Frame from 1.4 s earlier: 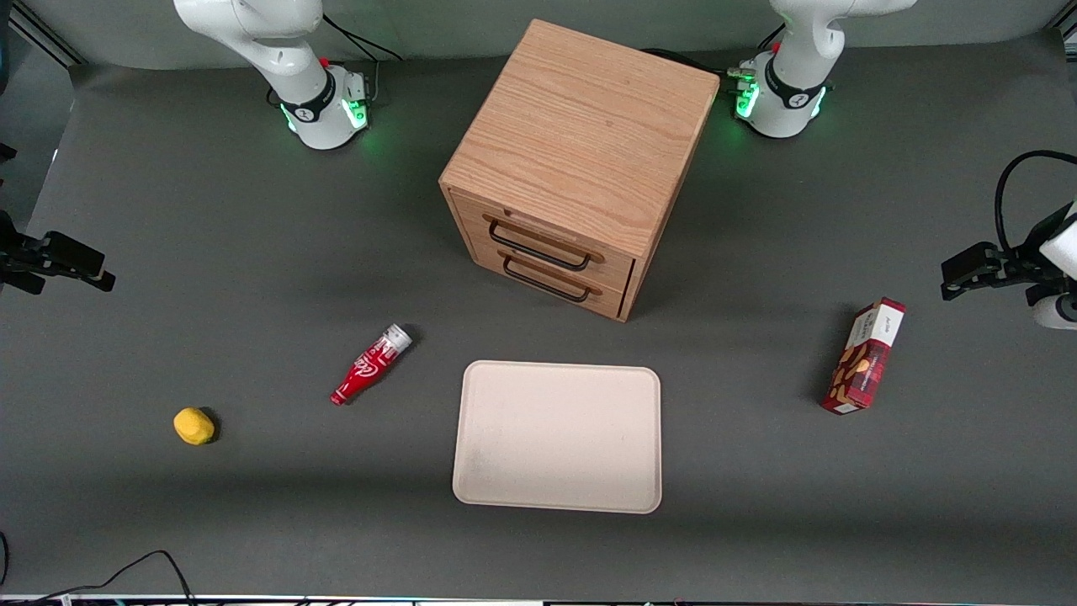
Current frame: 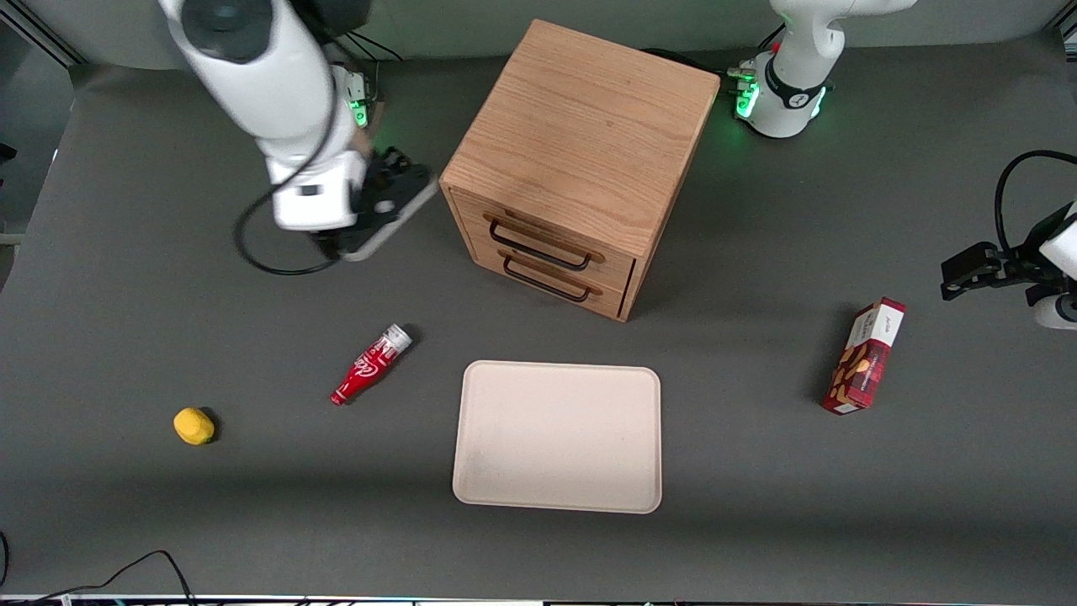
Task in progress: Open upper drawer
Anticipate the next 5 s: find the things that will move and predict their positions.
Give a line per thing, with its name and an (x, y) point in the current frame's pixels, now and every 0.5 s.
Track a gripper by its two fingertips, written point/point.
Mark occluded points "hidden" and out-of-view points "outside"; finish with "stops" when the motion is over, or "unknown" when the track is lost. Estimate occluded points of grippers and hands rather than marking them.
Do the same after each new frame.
wooden upper drawer with black handle: (562, 189) (562, 189) (562, 189) (562, 189) (562, 189) (562, 189) (555, 204) (530, 259) (514, 292) stops
gripper: (360, 254)/(407, 209) (451, 286)/(482, 235) (506, 303)/(531, 251) (528, 306)/(546, 255) (530, 305)/(547, 253) (527, 301)/(540, 248) (519, 324)/(533, 271) (484, 387)/(504, 333) (432, 446)/(462, 392) (355, 466)/(399, 410) (127, 360)/(210, 335)

